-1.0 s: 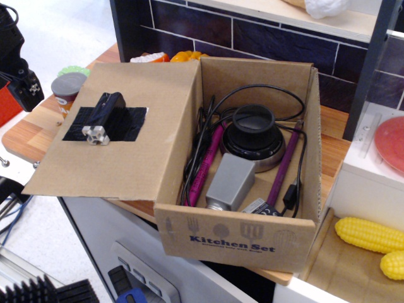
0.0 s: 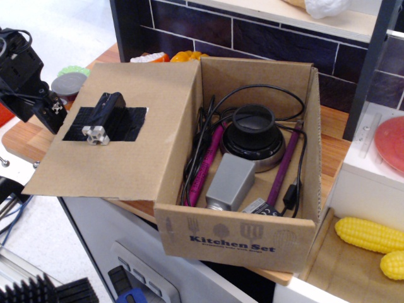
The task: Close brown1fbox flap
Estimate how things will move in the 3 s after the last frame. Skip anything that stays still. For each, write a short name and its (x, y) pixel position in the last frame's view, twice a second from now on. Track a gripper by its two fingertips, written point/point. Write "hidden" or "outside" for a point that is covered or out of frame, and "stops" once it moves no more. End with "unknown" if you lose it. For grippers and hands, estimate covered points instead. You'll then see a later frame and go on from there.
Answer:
brown cardboard box with flap: (193, 156) (190, 151) (198, 150) (223, 155) (249, 160) stops
black robot gripper: (55, 134)/(61, 130) (55, 108)/(60, 104) (87, 80)/(92, 76) (170, 48)/(174, 45) (252, 16)/(256, 14) (218, 14)/(221, 12) outside

